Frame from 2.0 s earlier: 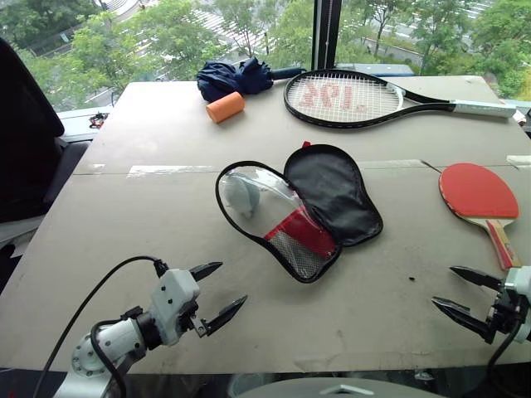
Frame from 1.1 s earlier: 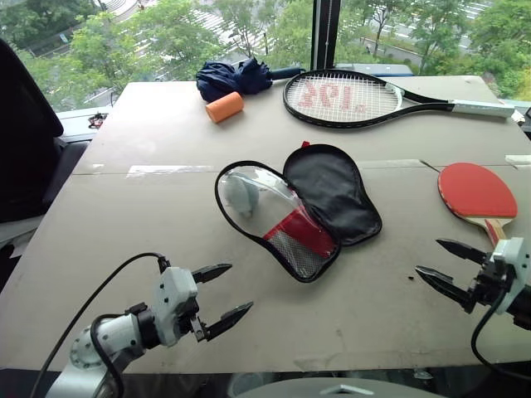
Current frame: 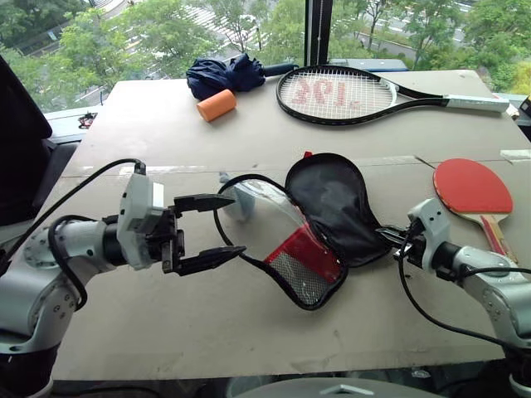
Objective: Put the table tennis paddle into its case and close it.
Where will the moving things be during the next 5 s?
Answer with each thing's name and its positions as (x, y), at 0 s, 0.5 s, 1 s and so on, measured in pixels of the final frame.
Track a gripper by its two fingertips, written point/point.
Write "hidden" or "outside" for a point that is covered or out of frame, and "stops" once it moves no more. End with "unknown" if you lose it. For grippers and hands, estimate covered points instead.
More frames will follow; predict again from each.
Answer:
red table tennis paddle: (476, 200) (476, 200) (476, 200) (434, 195) (384, 189) (346, 196) (342, 201) (337, 205) (340, 205) stops
red and black paddle case: (304, 227) (314, 235) (314, 235) (312, 235) (312, 235) (311, 235) (312, 235) (311, 235) (314, 235) (330, 227) (351, 215)
grey-blue plush zipper charm: (236, 199) (247, 198) (246, 198) (245, 198) (245, 198) (243, 198) (244, 198) (243, 197) (247, 197) (248, 197) hidden
left gripper: (236, 200)/(246, 248) (241, 187)/(252, 235) (243, 184)/(251, 235) (227, 179)/(238, 229) (219, 179)/(230, 227) (214, 179)/(226, 227) (214, 183)/(226, 230) (212, 199)/(223, 245) (216, 229)/(231, 266) (264, 194)/(282, 227) (293, 150)/(316, 180)
right gripper: (380, 227)/(375, 231) (394, 238)/(388, 241) (470, 221)/(465, 225) (454, 224)/(445, 227) (412, 222)/(401, 228) (379, 226)/(364, 234) (383, 223)/(359, 236) (398, 216)/(365, 235) (439, 217)/(420, 254) (460, 218)/(447, 265) (457, 207)/(440, 249)

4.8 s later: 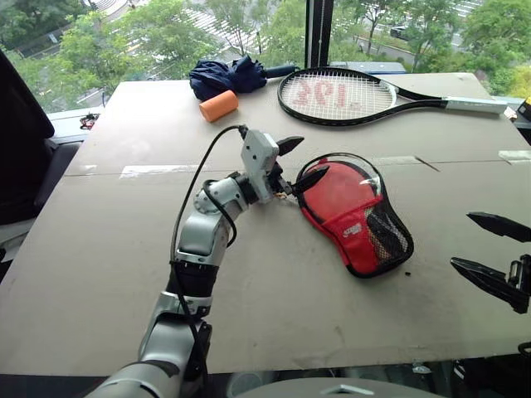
red table tennis paddle: (343, 206) (340, 204) (339, 204) (338, 202) (343, 217) (344, 227) stops
red and black paddle case: (353, 214) (349, 216) (347, 216) (345, 214) (347, 228) (345, 239) (343, 242) stops
grey-blue plush zipper charm: hidden (254, 184) (252, 184) (250, 184) (254, 185) (253, 190) (250, 192) (249, 193) (251, 194) (262, 175) (309, 146)
left gripper: (304, 138)/(329, 167) (277, 169)/(295, 201) (262, 159)/(279, 198) (251, 150)/(265, 197) (252, 152)/(266, 198) (257, 157)/(268, 203) (250, 165)/(263, 208) (237, 171)/(251, 205) (244, 179)/(255, 203) (261, 166)/(268, 180) (309, 138)/(316, 149)
right gripper: (466, 214)/(451, 260) (443, 197)/(423, 234) (405, 203)/(392, 224) (371, 210)/(364, 216) (373, 231)/(368, 235) (369, 247)/(367, 251) (377, 234)/(368, 246) (363, 216)/(351, 234) (347, 212)/(337, 231) stops

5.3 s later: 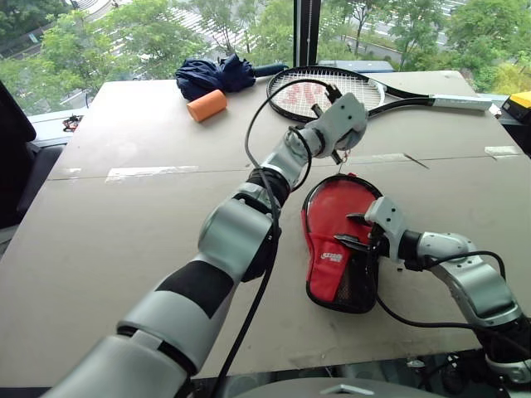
red table tennis paddle: (343, 230) (341, 232) (340, 233) (345, 234) (353, 235) (354, 234) (355, 233) (361, 234) (366, 235) stops
red and black paddle case: (343, 242) (340, 245) (339, 245) (344, 246) (351, 247) (353, 247) (353, 245) (359, 247) (364, 248) stops
grey-blue plush zipper charm: (349, 131) (403, 158) (367, 150) (356, 148) (363, 151) (365, 151) (386, 145) (415, 179) (436, 223) (428, 270) (419, 317)
left gripper: (352, 124)/(359, 134) (402, 151)/(410, 163) (375, 136)/(388, 155) (349, 190)/(357, 214) (343, 206)/(350, 232) (345, 206)/(352, 232) (348, 204)/(358, 229) (354, 205)/(363, 230) (359, 206)/(368, 231) stops
right gripper: (346, 216)/(334, 236) (344, 218)/(332, 237) (343, 219)/(331, 239) (360, 198)/(345, 218) (379, 162)/(364, 181) (358, 134)/(361, 149) (384, 141)/(381, 148) (414, 174)/(410, 180) (433, 217)/(428, 221) (427, 264)/(420, 272) (420, 311)/(412, 323)

